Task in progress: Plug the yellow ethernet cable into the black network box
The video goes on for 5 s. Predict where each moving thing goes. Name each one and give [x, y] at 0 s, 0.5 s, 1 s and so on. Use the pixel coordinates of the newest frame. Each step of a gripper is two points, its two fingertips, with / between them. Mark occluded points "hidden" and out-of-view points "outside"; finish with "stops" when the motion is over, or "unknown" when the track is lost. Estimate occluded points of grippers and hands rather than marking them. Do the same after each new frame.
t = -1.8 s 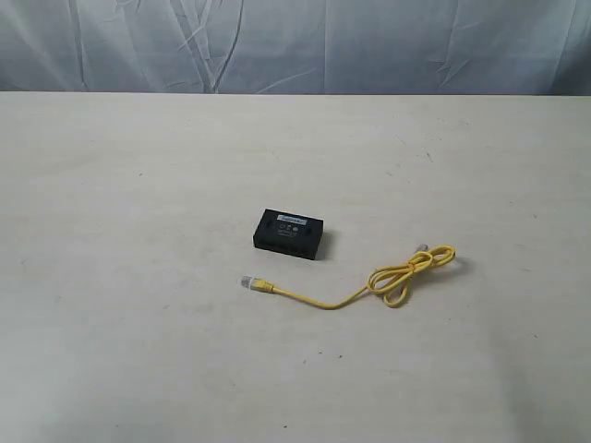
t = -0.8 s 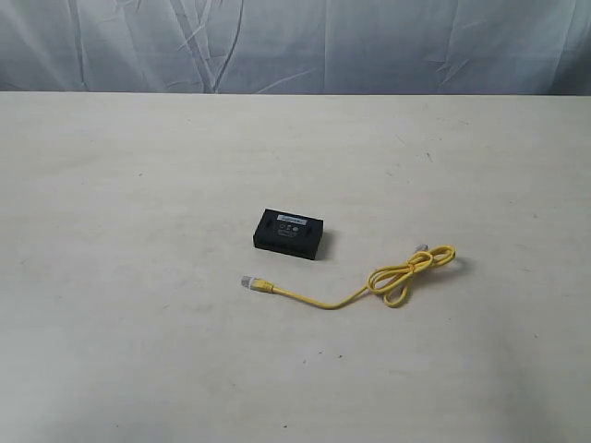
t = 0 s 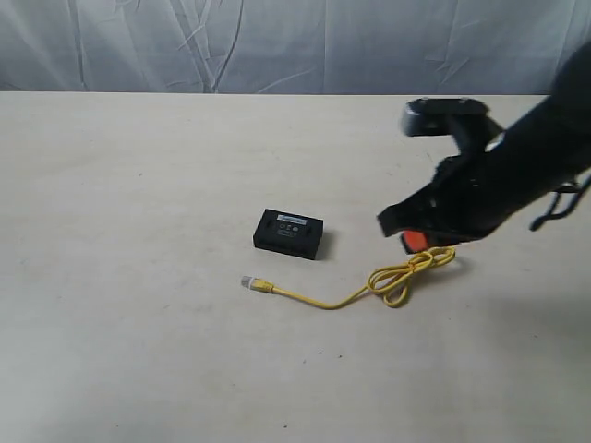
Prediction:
yellow ethernet cable: [374, 280] [374, 280] [374, 280] [370, 282] [363, 273] [395, 274] [425, 272] [427, 272] [445, 272] [454, 274] [457, 275]
robot's left gripper: outside outside outside outside outside outside outside outside outside [265, 172]/[265, 172] [275, 217]/[275, 218]
robot's right gripper: [403, 249]/[403, 249] [297, 291]/[297, 291] [275, 311]/[285, 291] [279, 305]/[280, 303] [265, 278]/[266, 276] [311, 261]/[312, 259] [330, 250]/[332, 249] [329, 250]/[331, 249] [351, 251]/[352, 249] [359, 259]/[361, 258] [360, 261]/[361, 260]

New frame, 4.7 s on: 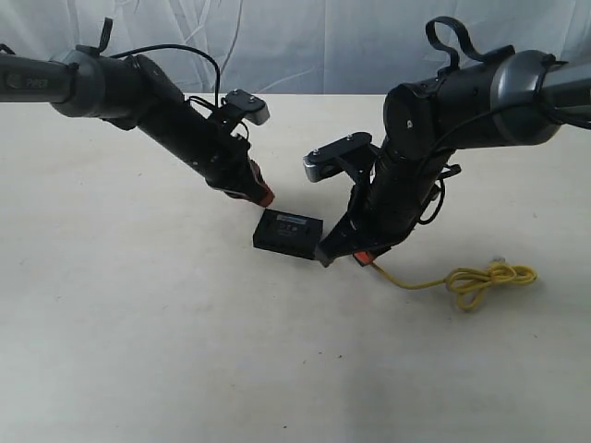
yellow ethernet cable: [455, 276] [459, 275] [449, 280] [445, 281] [445, 281] [448, 281] [448, 279] [447, 276] [445, 274] [443, 271] [441, 269]
black network box: [288, 234] [295, 240] [295, 241] [294, 245] [294, 245] [296, 246] [296, 246] [296, 246] [295, 245] stops
robot's left gripper: [273, 204]/[274, 204] [268, 228]/[269, 228] [268, 232]/[268, 232] [268, 243]/[269, 243] [262, 230]/[262, 230] [274, 254]/[274, 254] stops
robot's right gripper: [360, 261]/[362, 260] [361, 263]/[362, 261] [350, 288]/[351, 287] [343, 281]/[345, 280] [343, 281]/[344, 279] [345, 283]/[346, 281] [345, 283]/[346, 281] [348, 284]/[349, 282] [347, 279]/[348, 277] [345, 271]/[346, 269] [338, 270]/[339, 268]

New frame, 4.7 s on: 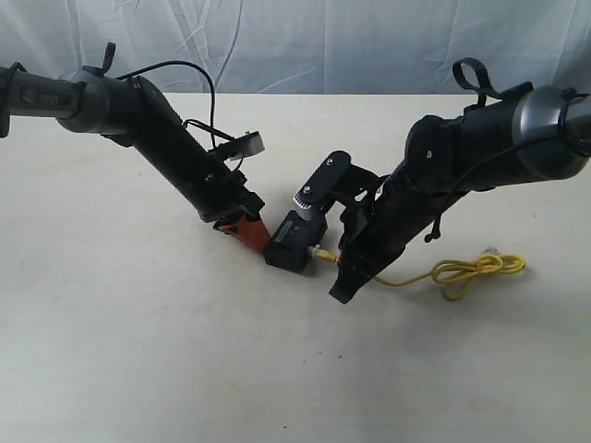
robot's left gripper: [271, 253]/[271, 253] [269, 253]/[269, 253] [185, 154]/[186, 154] [16, 114]/[17, 115] [7, 227]/[8, 227] [7, 228]/[7, 228] [7, 227]/[7, 228] stops
robot's right gripper: [343, 269]/[344, 267] [332, 267]/[337, 260] [363, 231]/[364, 231] [569, 139]/[570, 139] outside outside outside outside outside outside outside

